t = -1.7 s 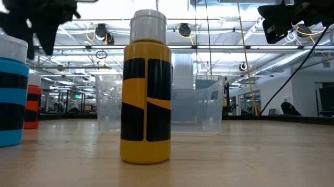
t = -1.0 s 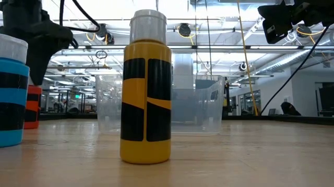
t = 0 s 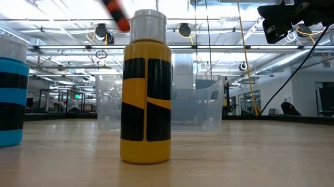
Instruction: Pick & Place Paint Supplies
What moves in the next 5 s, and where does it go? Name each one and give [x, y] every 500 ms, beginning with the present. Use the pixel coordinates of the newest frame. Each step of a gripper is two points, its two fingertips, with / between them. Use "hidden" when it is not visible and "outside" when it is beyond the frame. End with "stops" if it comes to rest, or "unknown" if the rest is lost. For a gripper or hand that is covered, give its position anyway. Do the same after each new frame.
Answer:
red paint bottle: [114, 9] [171, 32] [186, 70] [192, 93] [195, 100] [197, 101] stops
robot's left gripper: [103, 4]/outside [174, 8]/[181, 0] [180, 58]/[188, 54] [185, 79]/[193, 77] [188, 90]/[196, 88] [184, 77]/[207, 67] [146, 18]/outside outside [11, 23]/[28, 15] [3, 61]/[20, 55] [7, 63]/[16, 58]

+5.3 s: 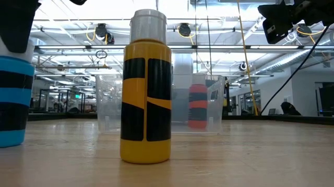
blue paint bottle: [11, 91] [82, 19] [137, 37] [133, 62] [128, 87] [128, 94] [128, 96] stops
robot's left gripper: [13, 63]/[19, 60] [75, 9]/outside [129, 19]/[136, 12] [121, 59]/[128, 55] [123, 72]/[131, 69] [123, 80]/[131, 77] [119, 81]/[136, 73] [145, 23]/outside outside [159, 42]/outside outside
robot's right gripper: outside/[260, 9] outside/[259, 9] outside/[260, 10] outside/[260, 10] outside/[259, 10] outside/[259, 11] outside/[259, 11] outside/[259, 11] outside/[259, 11] outside/[259, 12] outside

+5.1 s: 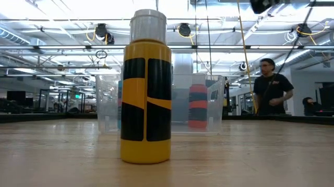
yellow paint bottle: [147, 88] [144, 88] [143, 88] [146, 88] [148, 88] [148, 88] [148, 88] [148, 88] [169, 27] [192, 21] [201, 60]
robot's right gripper: outside outside/[159, 1] [157, 11]/[140, 41] outside/[148, 25] [160, 9]/[145, 38] [161, 24]/[146, 47] [149, 44]/[138, 63] [150, 43]/[140, 60] outside/[149, 1] outside [201, 41]/[198, 46]

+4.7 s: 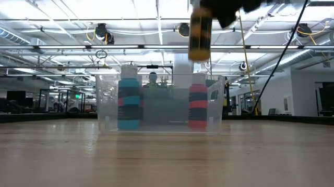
yellow paint bottle: [200, 28] [200, 76] [194, 97] stops
robot's left gripper: outside outside outside outside outside outside outside [74, 13]/outside [82, 42]/[66, 29] stops
robot's right gripper: [200, 3]/[196, 10] [196, 55]/[193, 59] [190, 81]/[187, 83] [191, 74]/[187, 78] [202, 33]/[198, 42] [260, 21]/[250, 29] [274, 15]/[265, 25] [286, 6]/[278, 17] [271, 27]/[265, 34] [274, 54]/[266, 57] [274, 54]/[267, 58]

